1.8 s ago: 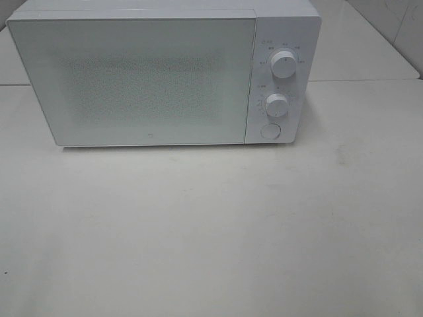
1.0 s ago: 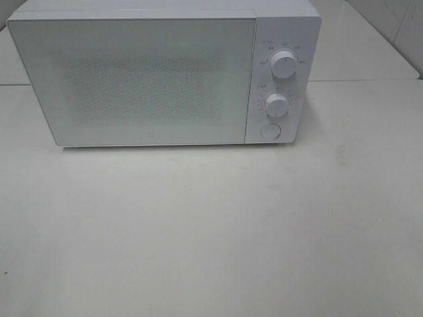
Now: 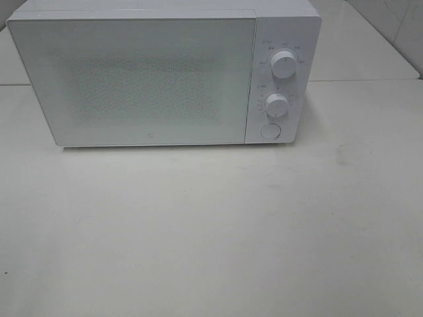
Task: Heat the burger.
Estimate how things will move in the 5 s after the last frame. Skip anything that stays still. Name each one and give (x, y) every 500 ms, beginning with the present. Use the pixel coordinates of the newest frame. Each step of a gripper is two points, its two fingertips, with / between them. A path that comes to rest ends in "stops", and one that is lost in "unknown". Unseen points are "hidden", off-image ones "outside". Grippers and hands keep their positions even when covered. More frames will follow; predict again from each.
black robot gripper: outside outside outside (405, 78)/(410, 74) (372, 74)/(377, 70) (340, 105)/(346, 102) (309, 136)/(315, 135) (300, 147)/(307, 146) (299, 151)/(306, 151) (297, 158)/(300, 162) (285, 163)/(286, 169)

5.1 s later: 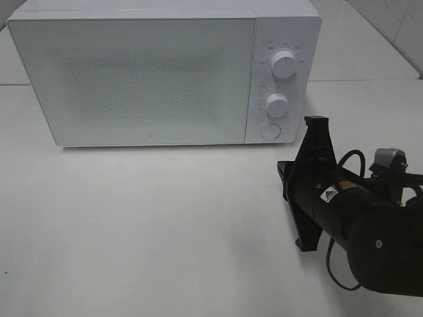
white microwave door: (140, 81) (140, 81) (140, 81) (140, 81) (140, 81) (140, 81) (140, 81) (133, 108) (94, 144) (86, 151) (86, 151)
black robot gripper: (280, 164)/(282, 170) (276, 145)/(277, 151) (272, 133)/(272, 139) (270, 131)/(270, 136) (268, 128)/(268, 133) (270, 128)/(270, 133) (268, 129)/(268, 134) (267, 128)/(267, 133) (268, 127)/(268, 133) (268, 126)/(268, 132) (270, 124)/(270, 129)

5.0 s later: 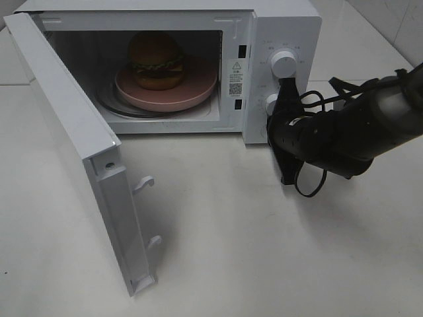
black robot gripper: (270, 124)/(270, 129) (272, 142)/(273, 147) (278, 170)/(281, 174) (304, 224)/(308, 228) (319, 237)/(325, 241) (320, 213)/(326, 217) (309, 184)/(312, 188) (283, 173)/(286, 177) (246, 150)/(249, 153) (217, 140)/(219, 144) (195, 133)/(198, 137)

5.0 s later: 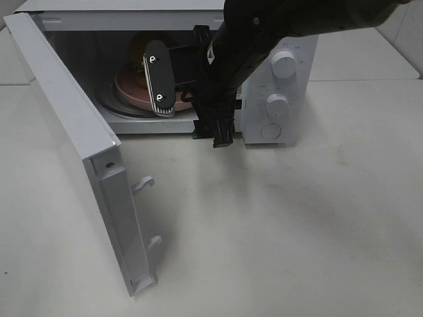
pink plate: (166, 85) (166, 85) (166, 85) (166, 85) (166, 87) (166, 85) (165, 86) (165, 93) (168, 102) (172, 110) (176, 119)
burger: (156, 61) (156, 61) (156, 61) (156, 61) (157, 62) (158, 60) (158, 60) (156, 67) (159, 75) (163, 82) (167, 89)
black robot gripper: (195, 133)/(198, 137) (177, 132)/(180, 136) (167, 127)/(169, 132) (165, 117)/(166, 126) (171, 113)/(172, 120) (173, 107)/(173, 112) (171, 107)/(172, 113) (174, 115)/(174, 120) (181, 124)/(181, 130) (187, 133)/(187, 140) (194, 143)/(194, 150)

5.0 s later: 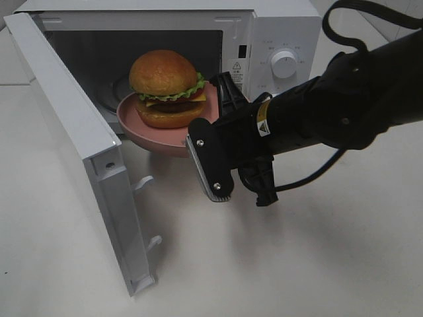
pink plate: (176, 119) (214, 126) (253, 124) (303, 123) (344, 127) (378, 118) (410, 100) hidden hidden hidden hidden
burger: (167, 89) (203, 92) (237, 83) (280, 77) (317, 80) (356, 72) (404, 56) hidden hidden hidden hidden
black robot gripper: (194, 143)/(194, 150) (236, 154)/(237, 161) (279, 158)/(281, 169) (330, 162)/(336, 180) (367, 170)/(374, 189) (385, 168)/(391, 188) outside outside outside (420, 182)/(422, 188) (417, 193)/(418, 201)

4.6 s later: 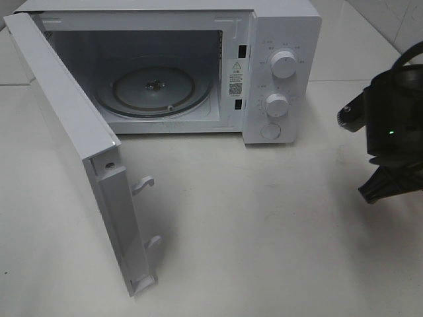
black robot gripper: (420, 182)/(422, 188) (417, 196)/(417, 204) (414, 211)/(411, 220) (407, 219)/(402, 228) (390, 199)/(379, 202) (390, 181)/(362, 176) outside outside outside outside outside

